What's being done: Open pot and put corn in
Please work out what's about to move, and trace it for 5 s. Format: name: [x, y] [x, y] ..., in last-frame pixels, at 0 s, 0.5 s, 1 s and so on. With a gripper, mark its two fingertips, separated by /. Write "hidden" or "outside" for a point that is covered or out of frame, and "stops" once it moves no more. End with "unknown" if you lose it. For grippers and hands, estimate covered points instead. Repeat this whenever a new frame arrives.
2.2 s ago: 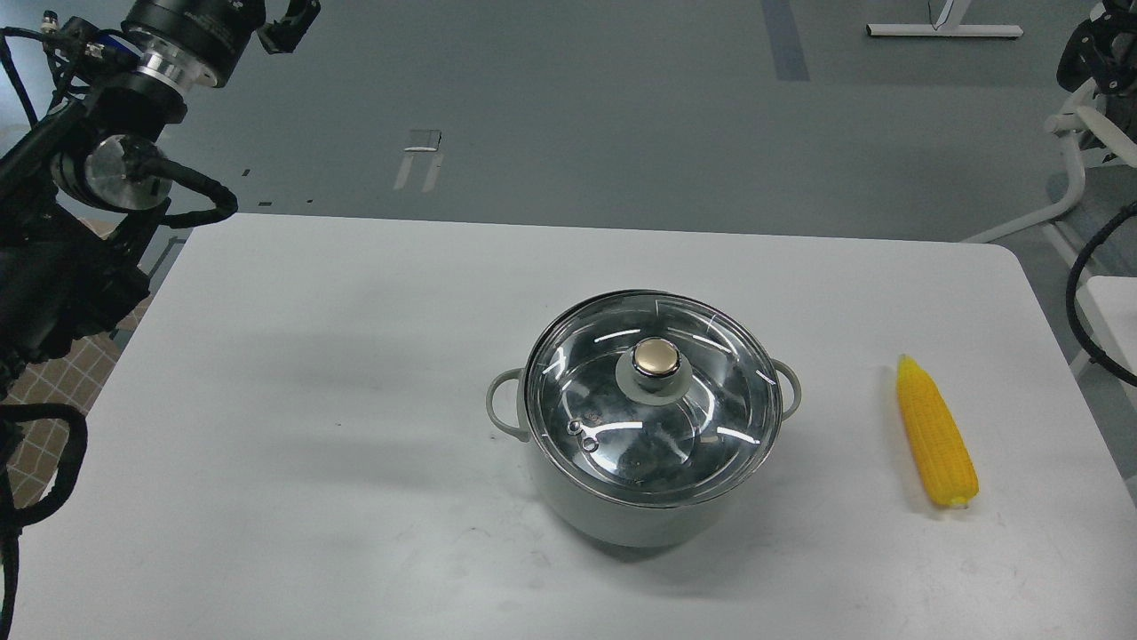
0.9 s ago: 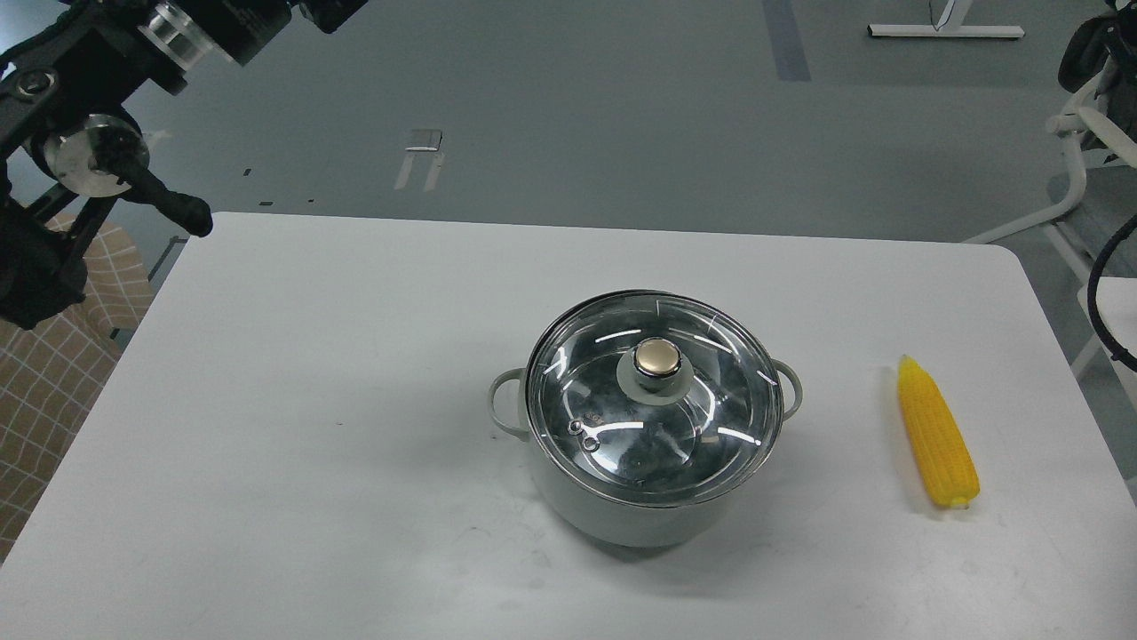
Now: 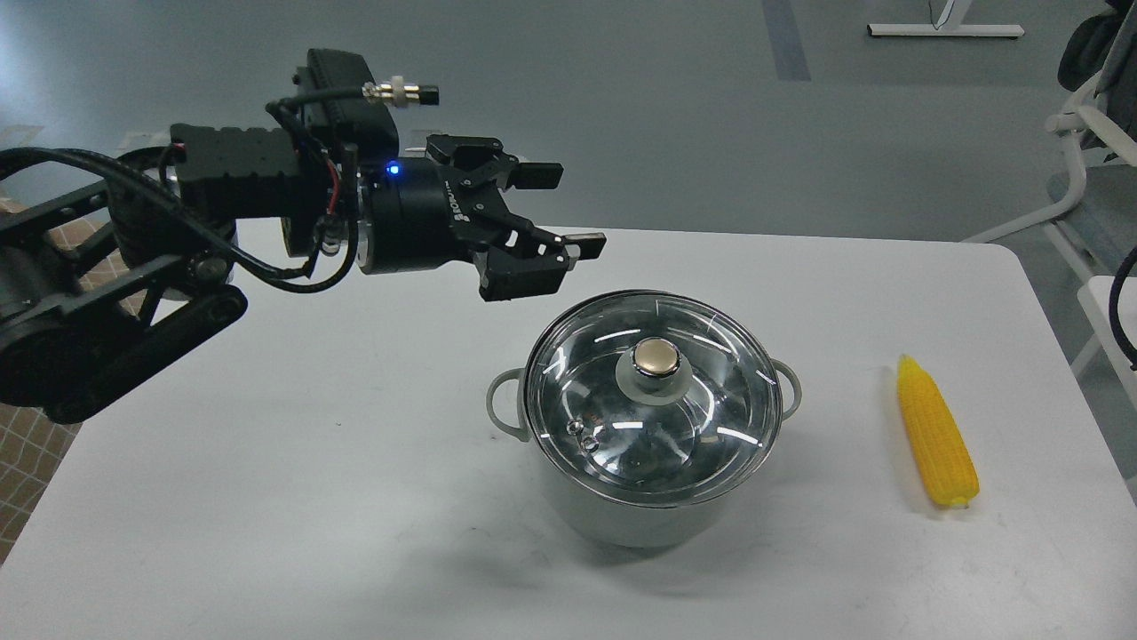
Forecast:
glass pot lid: [652, 396] [652, 396] [652, 396] [652, 396] [652, 396] [651, 395] [633, 362] [514, 297] [280, 315] [262, 382] [272, 398]
robot's left gripper: [605, 247]/[566, 182] [663, 323]/[638, 267] [674, 372]/[652, 315] [666, 387]/[643, 333] [682, 382]/[657, 330] [677, 373]/[655, 332] [682, 362]/[669, 337] [511, 203]/[494, 182] [266, 289]/[246, 277] [277, 343]/[256, 334] [290, 365]/[238, 342]

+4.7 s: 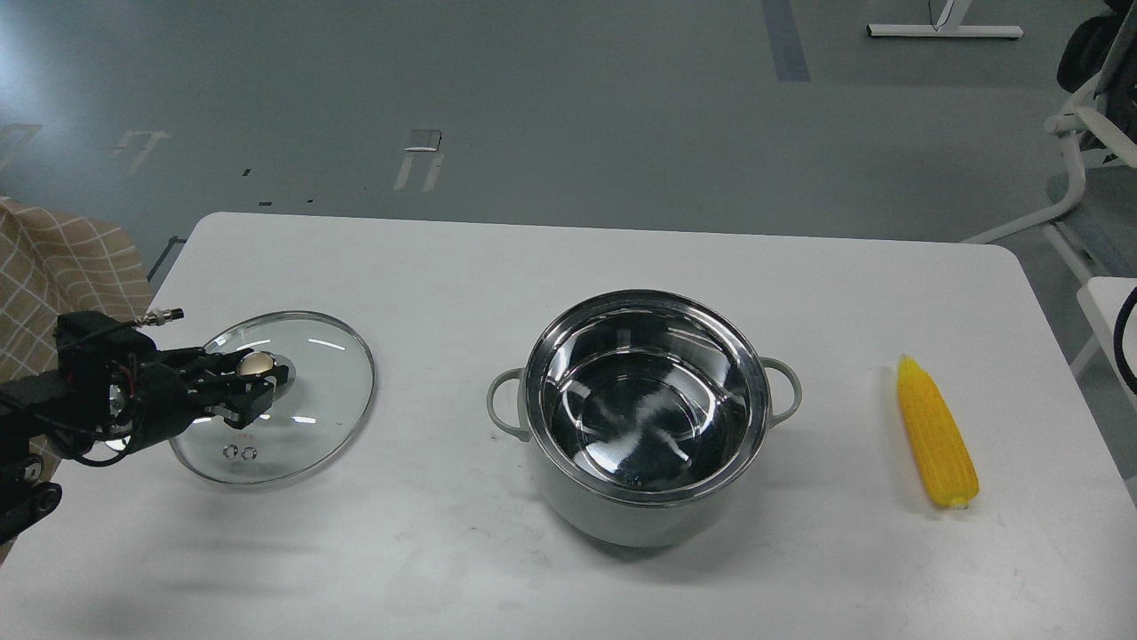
yellow corn cob: [938, 434] [938, 434] [938, 434] [938, 434] [940, 434] [942, 435] [938, 429] [827, 222] [672, 320] [665, 376] [652, 422]
robot's left gripper: [283, 367]/[256, 354] [289, 353]/[235, 331] outside outside outside outside outside outside stops
robot's right gripper: outside outside outside [1116, 70]/[1135, 134] [924, 321]/[989, 336] [911, 400]/[950, 405] [924, 399]/[924, 399] [876, 133]/[876, 133] [653, 291]/[659, 292] [636, 338]/[682, 340] [643, 275]/[693, 283]

